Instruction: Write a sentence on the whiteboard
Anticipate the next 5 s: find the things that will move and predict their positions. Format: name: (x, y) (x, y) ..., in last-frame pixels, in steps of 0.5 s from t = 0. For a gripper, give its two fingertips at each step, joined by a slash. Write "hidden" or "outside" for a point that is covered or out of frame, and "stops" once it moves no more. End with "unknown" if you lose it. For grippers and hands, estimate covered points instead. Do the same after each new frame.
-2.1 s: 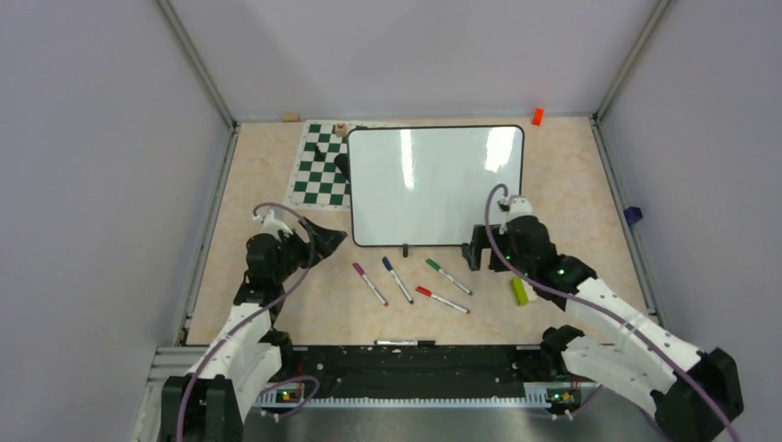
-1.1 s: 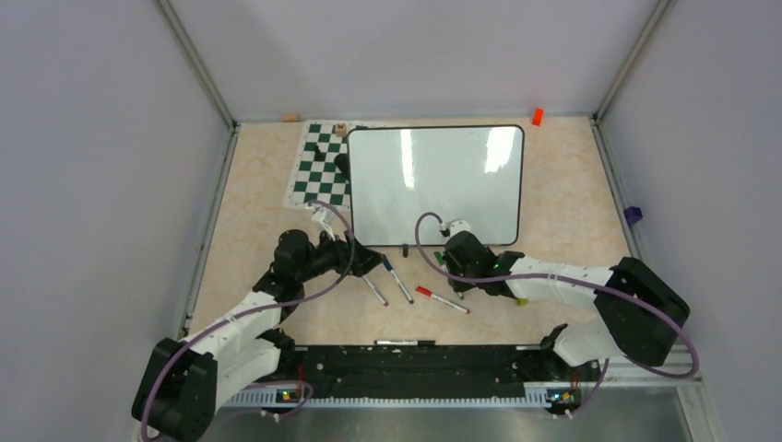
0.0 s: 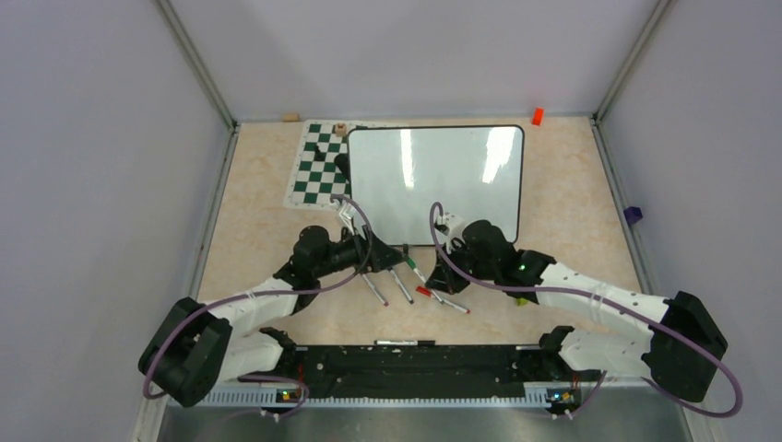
green marker with white barrel: (426, 282) (420, 280) (426, 269) (431, 252) (436, 245) (454, 254) (453, 263) hidden hidden hidden (478, 247)
green marker cap: (411, 263) (407, 258) (406, 249) (408, 233) (376, 207) (345, 219) (332, 253) (331, 263) (331, 263) hidden hidden
robot's left gripper: (396, 256)/(407, 256) (411, 254)/(411, 254) (409, 242)/(410, 242) (414, 225)/(414, 224) (395, 212)/(395, 211) (345, 209)/(346, 208) (331, 254)/(332, 253) (323, 267)/(341, 253) (329, 258)/(345, 248) (328, 254)/(349, 249) (340, 257)/(357, 258)
robot's right gripper: (427, 284)/(428, 283) (416, 282)/(421, 278) (417, 270)/(433, 262) (419, 246)/(423, 244) (428, 244)/(428, 244) (455, 257)/(456, 257) (442, 258)/(444, 258) (451, 267)/(453, 267) (482, 273)/(484, 274) (472, 256)/(474, 257) (470, 243)/(472, 244)

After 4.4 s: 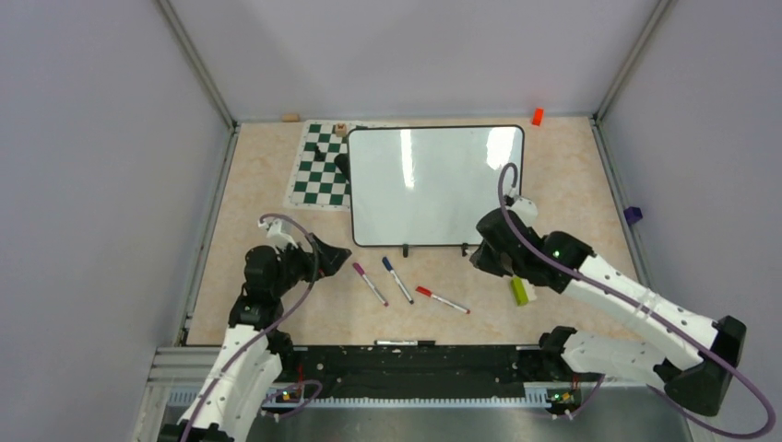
green marker with white barrel: hidden (477, 248) (490, 241) (478, 236) (479, 232) (476, 238) (471, 245) (443, 227) (421, 210) (422, 205) (427, 202)
robot's left gripper: (328, 256)/(349, 251) (338, 255)/(356, 256) (340, 254)/(358, 258) (333, 237)/(354, 236) (345, 202)/(364, 202) (361, 203)/(373, 204) (369, 222)/(379, 224) (368, 229)/(377, 231) (368, 230)/(380, 232) (366, 229)/(383, 232) (377, 231)/(391, 238)
robot's right gripper: (474, 258)/(477, 259) (469, 244)/(471, 245) (483, 238)/(485, 238) (472, 234)/(475, 234) (475, 233)/(478, 232) (477, 238)/(479, 237) (468, 246)/(470, 245) (440, 231)/(442, 230) (411, 206)/(414, 205) (414, 203)/(416, 202) (423, 202)/(425, 201)

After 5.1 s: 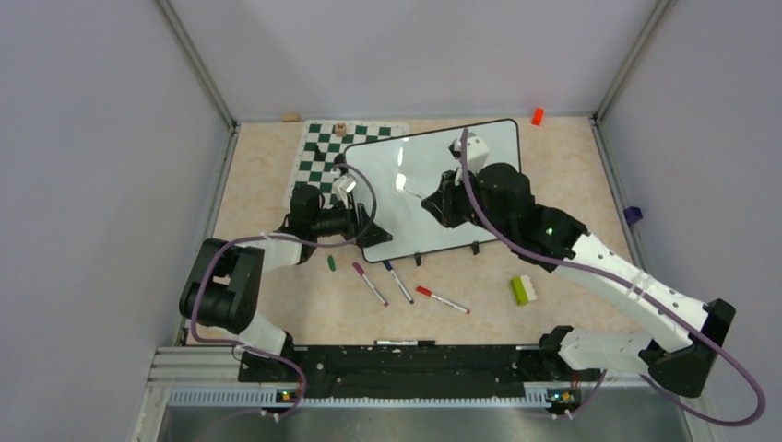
green marker with white barrel: (428, 201) (438, 209) (449, 217) (453, 222) (447, 227) (445, 226) (441, 223) (438, 223) (436, 223) (435, 222) (433, 217)
robot's left gripper: (380, 229)/(392, 236) (380, 230)/(391, 239) (374, 223)/(382, 229) (378, 222)/(378, 227) (366, 202)/(366, 208) (367, 209)/(367, 215) (378, 214)/(375, 222) (375, 213)/(373, 220) stops
robot's right gripper: (424, 201)/(427, 200) (440, 215)/(442, 214) (447, 219)/(450, 218) (453, 225)/(455, 224) (446, 227)/(448, 226) (444, 229)/(446, 228) (441, 225)/(443, 224) (438, 226)/(440, 225) (434, 225)/(436, 223) (434, 225)/(436, 223) (431, 218)/(434, 217)

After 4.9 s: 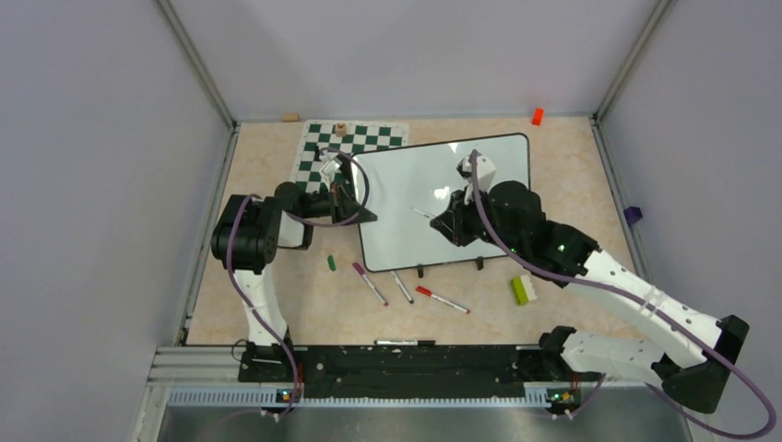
green marker with white barrel: (435, 220) (422, 197) (415, 183) hidden hidden hidden hidden hidden hidden hidden hidden
robot's right gripper: (433, 220)/(435, 219) (403, 190)/(406, 189) (394, 175)/(397, 174) (389, 174)/(391, 174) (396, 165)/(398, 165) (397, 165)/(400, 164) (382, 170)/(384, 169) (373, 169)/(375, 169) (369, 173)/(371, 173) (369, 174)/(372, 174) (375, 187)/(378, 186)

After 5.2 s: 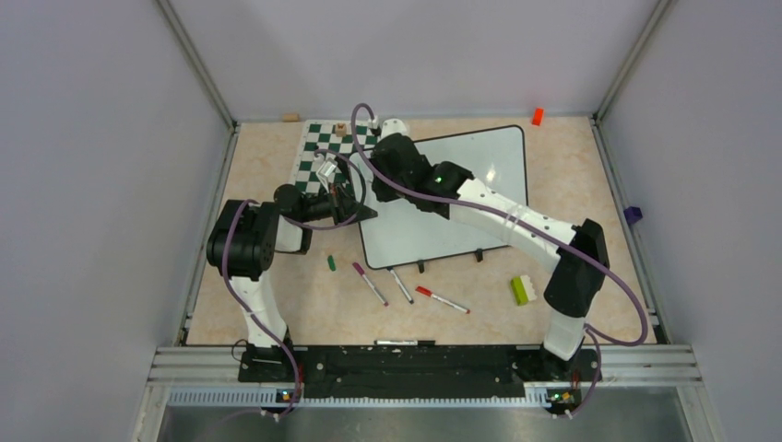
robot's right gripper: (376, 186)/(378, 185) (376, 174)/(378, 173) (376, 172)/(379, 171) (383, 185)/(385, 185) (385, 178)/(387, 177) (384, 168)/(386, 167) (407, 160)/(409, 159) (408, 171)/(410, 170) (409, 169)/(412, 169) (402, 173)/(404, 173) (395, 181)/(398, 180)

